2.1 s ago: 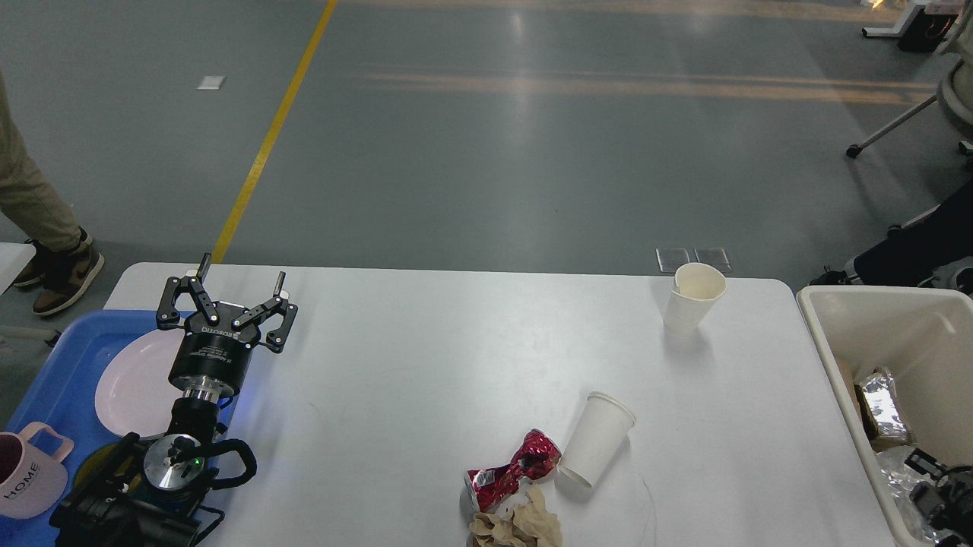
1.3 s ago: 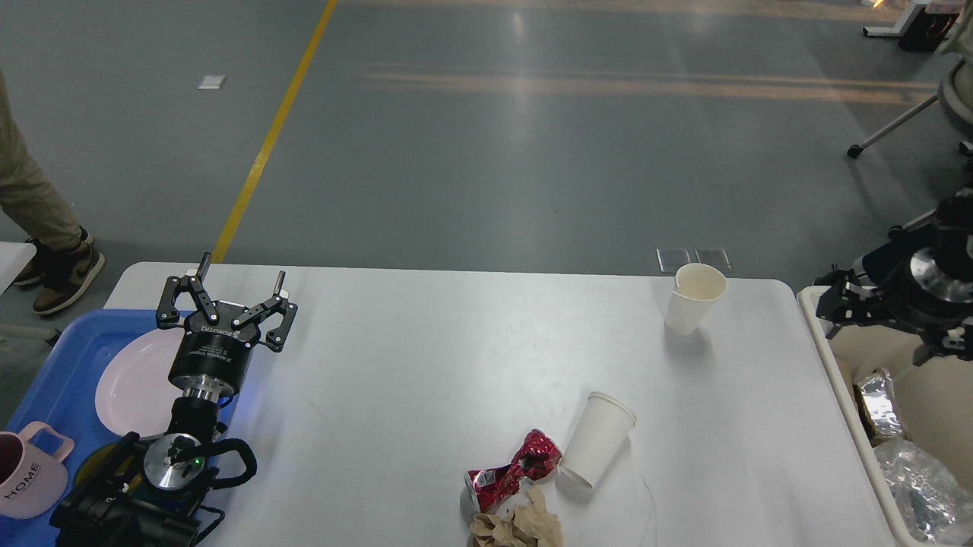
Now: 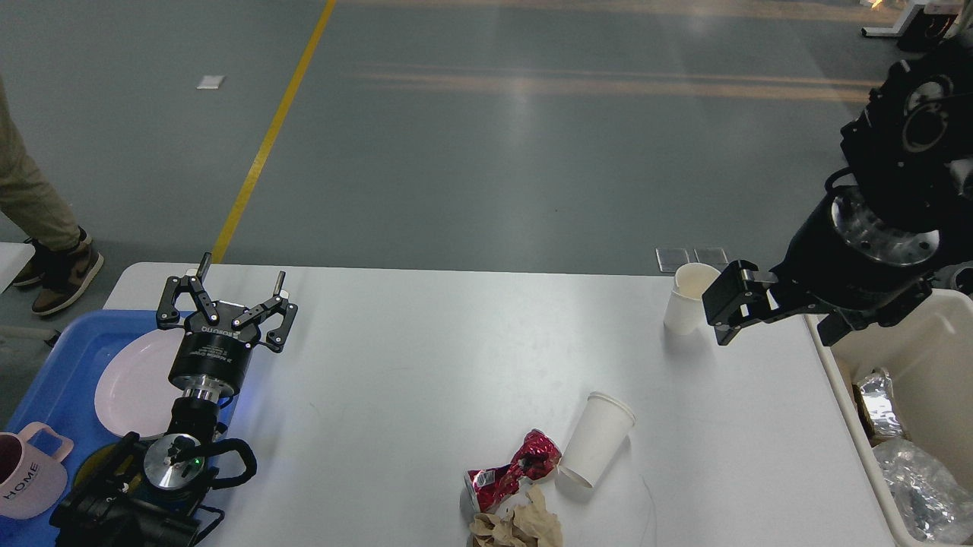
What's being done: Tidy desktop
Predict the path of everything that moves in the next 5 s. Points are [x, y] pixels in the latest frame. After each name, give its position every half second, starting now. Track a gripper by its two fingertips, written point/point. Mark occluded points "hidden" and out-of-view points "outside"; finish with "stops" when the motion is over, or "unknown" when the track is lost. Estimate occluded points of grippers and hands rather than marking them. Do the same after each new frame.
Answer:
white paper cup: [693, 298] [693, 298] [693, 298] [693, 298] [694, 305] [695, 314] [707, 314] [733, 312] [757, 313] [799, 287] [971, 351]
robot's right gripper: [722, 330]/[816, 330] [724, 245]/[780, 289] [685, 280]/[715, 328] [710, 281]/[733, 331] [703, 313]/[713, 333] [704, 335]/[704, 335] [720, 318]/[720, 318] [760, 329]/[760, 329] [793, 317]/[793, 317] [849, 295]/[849, 295] outside

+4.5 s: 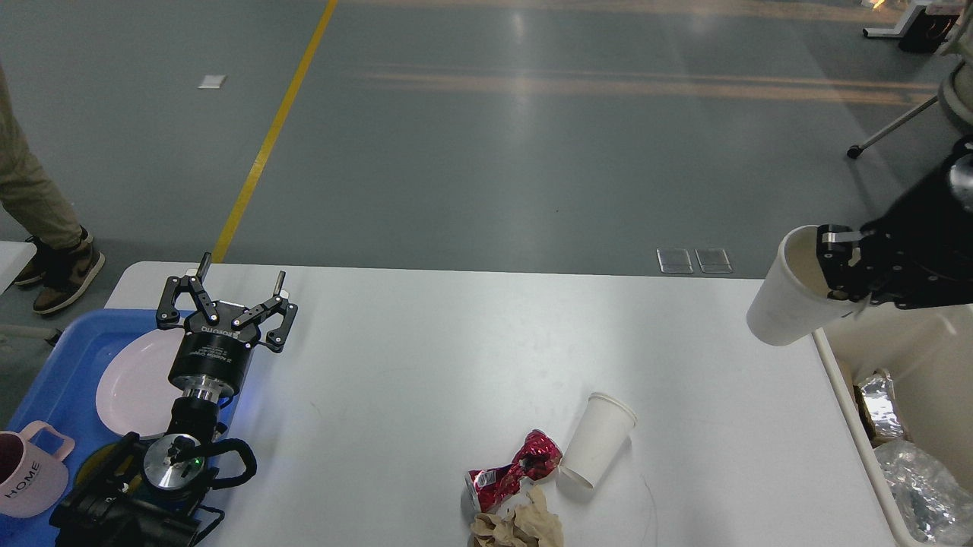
white paper cup: [800, 287] [971, 352] [961, 417] [943, 458] [926, 497] [931, 517] [937, 524] stops
robot's right gripper: [850, 295]/[850, 295] outside outside [967, 490]/[967, 490] [937, 471]/outside [931, 451]/outside [901, 372]/outside [765, 317]/[852, 329] [705, 333]/[797, 336] [641, 382]/[725, 388] [610, 397]/[678, 414]

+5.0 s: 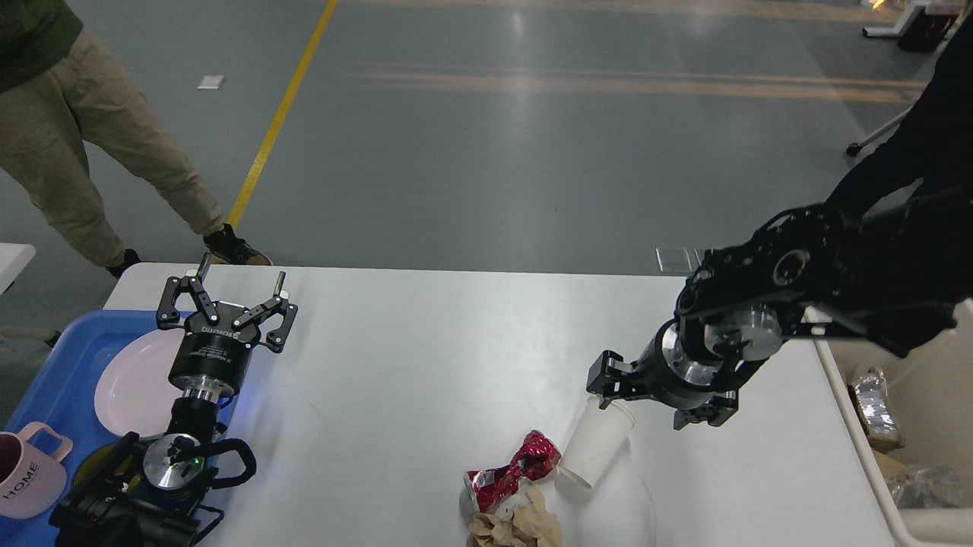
white paper cup: [598, 439] [598, 439] [598, 439] [599, 444] [626, 420] [696, 375] [799, 355] [937, 384] [961, 454] hidden hidden
robot's right gripper: [610, 397]/[678, 415] [571, 418]/[625, 445] [589, 415]/[623, 435] [604, 434]/[604, 434] [628, 406]/[628, 406] [700, 350]/[700, 350] [766, 320]/[766, 320] outside outside [962, 472]/[962, 472] [918, 455]/outside

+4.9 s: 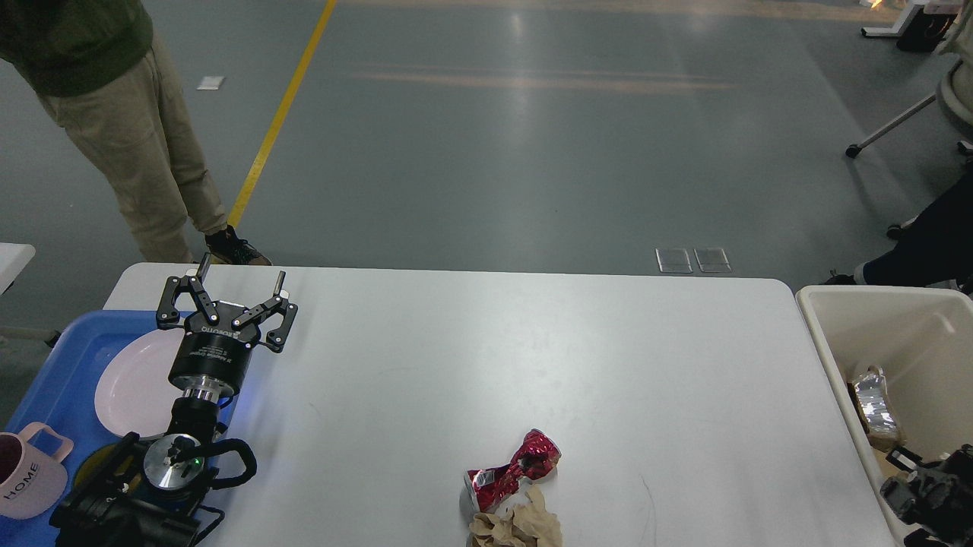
crumpled brown paper: [517, 526] [517, 526] [517, 526] [517, 526] [517, 526] [517, 526] [517, 526] [514, 528] [511, 531] [507, 533] [572, 458]
robot's right gripper: [920, 457]/outside [918, 438]/outside [895, 373]/[969, 405] [754, 299]/[838, 305] [720, 309]/[818, 309] [658, 355]/[749, 360] [529, 488]/[604, 480] [492, 520]/[557, 520] [510, 527]/[530, 528] [520, 538]/[520, 538] [561, 462]/[561, 462]

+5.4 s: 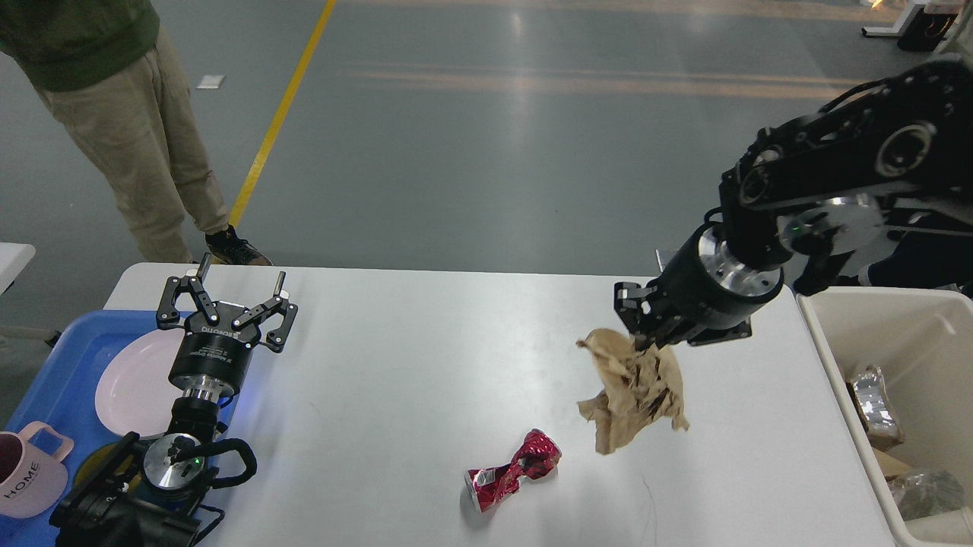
crumpled brown paper: [632, 389] [721, 368] [865, 396] [938, 433] [939, 468] [939, 494] [935, 505] [931, 517] stops
robot's right gripper: [644, 338]/[644, 338] [749, 319]/[749, 319] [958, 366]/[958, 366] [964, 423]/[964, 423] [937, 467]/[937, 467] [918, 448]/outside [905, 428]/[971, 470] [825, 364]/[900, 386] [722, 329]/[806, 333] [666, 319]/[757, 334] [552, 382]/[616, 419]

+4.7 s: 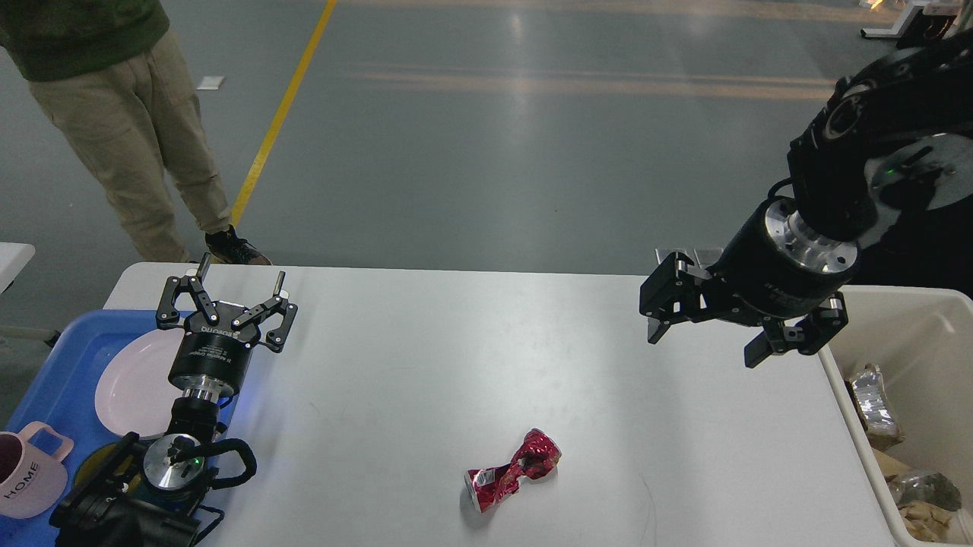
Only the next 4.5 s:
crushed red can: [512, 471] [512, 471] [512, 471] [512, 471] [509, 477] [515, 474] [600, 416] [748, 327] [833, 361] [939, 403]
robot's right gripper: [642, 339]/[725, 365] [509, 406]/[565, 447] [487, 430]/[530, 475] [495, 448]/[524, 478] [511, 470]/[514, 473] [516, 472]/[516, 472] [622, 398]/[622, 398] [741, 308]/[741, 308] [822, 324]/[822, 324] [954, 375]/[954, 375]

